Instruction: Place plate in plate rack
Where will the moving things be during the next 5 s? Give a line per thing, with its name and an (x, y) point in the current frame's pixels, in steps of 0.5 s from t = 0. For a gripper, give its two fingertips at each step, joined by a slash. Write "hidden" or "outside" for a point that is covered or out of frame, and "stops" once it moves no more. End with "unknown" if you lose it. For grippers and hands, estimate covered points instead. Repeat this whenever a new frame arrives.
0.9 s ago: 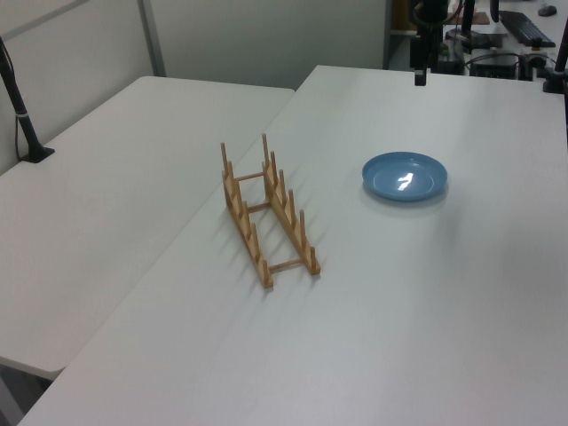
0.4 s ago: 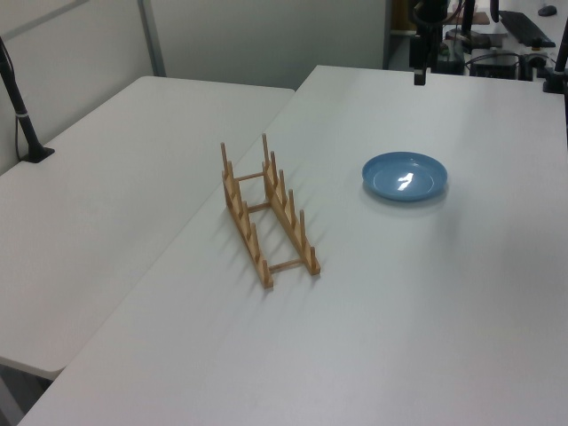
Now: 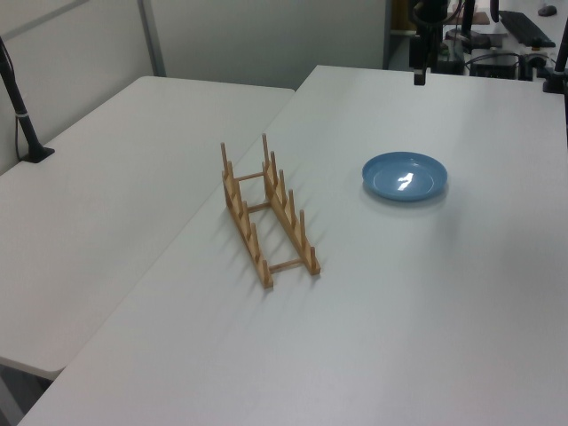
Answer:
blue plate: (405, 176) (405, 176) (405, 176) (405, 176) (405, 176) (405, 176) (401, 175) (393, 171) (378, 139) (343, 96) (300, 91)
black robot gripper: (419, 84)/(423, 71) (413, 84)/(417, 70) (408, 90)/(412, 76) (408, 106)/(412, 91) (405, 130)/(408, 114) (400, 151)/(401, 135) (396, 161)/(397, 150) (393, 150)/(393, 147) (379, 111)/(379, 108) (344, 60)/(345, 57) (303, 48)/(304, 44)

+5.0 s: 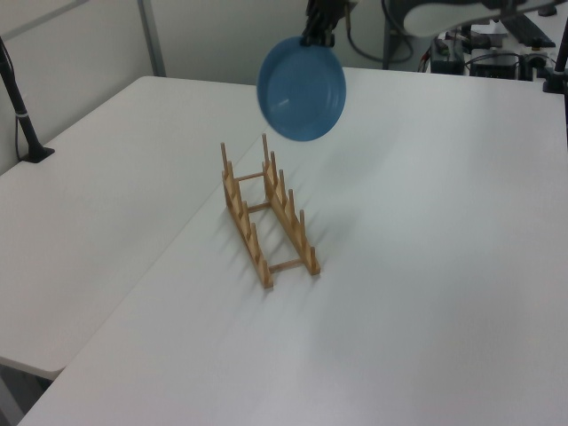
blue plate: (301, 89) (283, 118) (274, 149) (275, 166) (280, 170) (287, 181) (290, 199) (284, 207) (282, 207) (279, 203) (278, 197)
black robot gripper: (304, 46)/(305, 43) (286, 74)/(287, 70) (276, 103)/(277, 99) (278, 122)/(279, 118) (284, 127)/(284, 124) (288, 138)/(288, 133) (288, 161)/(284, 152) (280, 179)/(274, 165) (276, 178)/(270, 166) (274, 166)/(269, 154) (272, 149)/(268, 137)

